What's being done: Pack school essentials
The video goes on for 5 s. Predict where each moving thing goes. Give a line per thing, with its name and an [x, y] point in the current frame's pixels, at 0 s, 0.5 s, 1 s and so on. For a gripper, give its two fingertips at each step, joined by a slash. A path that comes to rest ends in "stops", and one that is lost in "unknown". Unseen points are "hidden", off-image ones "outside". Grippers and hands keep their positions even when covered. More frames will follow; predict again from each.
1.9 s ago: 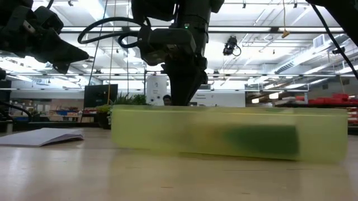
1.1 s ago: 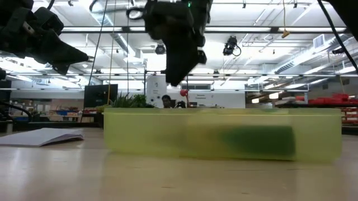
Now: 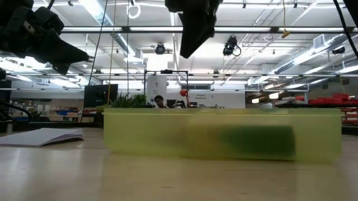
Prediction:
robot's left gripper: [88, 59]/[87, 56] [89, 56]/[87, 54] [89, 54]/[88, 52] [90, 54]/[89, 50] [91, 55]/[90, 51] [91, 55]/[89, 51] [91, 55]/[89, 51] [91, 55]/[89, 50] [87, 52]/[83, 46] [86, 58]/[82, 52] [87, 77]/[83, 72]
robot's right gripper: [184, 55]/[187, 58] [193, 55]/[195, 58] [210, 52]/[212, 55] [233, 32]/[233, 36] [252, 11]/[251, 18] [260, 0]/[258, 6] [258, 10]/[257, 16] [271, 12]/[268, 18] [271, 23]/[268, 30] [272, 29]/[268, 36] [272, 30]/[268, 37]

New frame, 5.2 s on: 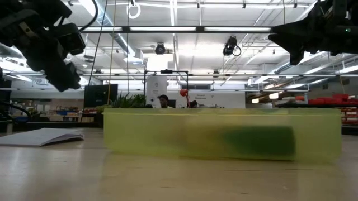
folded white paper: [40, 137] [40, 137] [40, 137] [40, 137] [40, 138] [40, 138] [41, 139] [43, 137] [48, 134] [50, 133] [52, 133]
robot's left gripper: [79, 87]/[74, 80] [53, 112]/[39, 95] [48, 128]/[39, 111] [45, 135]/[39, 119] [43, 131]/[37, 113] [37, 139]/[30, 124] [36, 136]/[29, 121] [40, 130]/[33, 113] [58, 121]/[49, 103] [61, 133]/[52, 115] [61, 128]/[58, 122]

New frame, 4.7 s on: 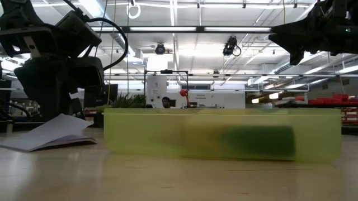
folded white paper: [50, 133] [53, 132] [69, 117] [91, 100] [124, 79] [157, 59] [156, 81] [156, 102] [155, 121] [151, 133] [150, 137]
robot's left gripper: [62, 131]/[53, 115] [62, 126]/[61, 125] [70, 109]/[70, 108] [82, 78]/[82, 78] [124, 34]/[124, 34] [155, 33]/[155, 32] [163, 48]/[163, 48] [157, 85]/[157, 84] [158, 87]/[151, 71] [156, 82]/[149, 71] [157, 47]/[155, 42]

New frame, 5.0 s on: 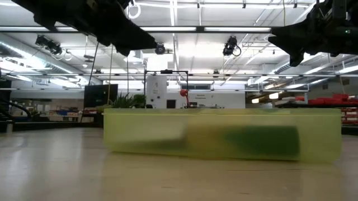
robot's left gripper: [157, 47]/[155, 42] [166, 10]/[165, 2] outside outside [77, 22]/[68, 16] [84, 40]/[76, 35] [88, 43]/[81, 41] [90, 50]/[85, 48] [92, 48]/[87, 45] [92, 42]/[88, 38] [92, 41]/[88, 38]

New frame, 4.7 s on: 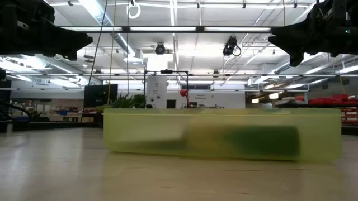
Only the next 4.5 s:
robot's right gripper: [271, 32]/[268, 39] [279, 32]/[274, 39] [287, 46]/[280, 52] [285, 48]/[279, 54] stops

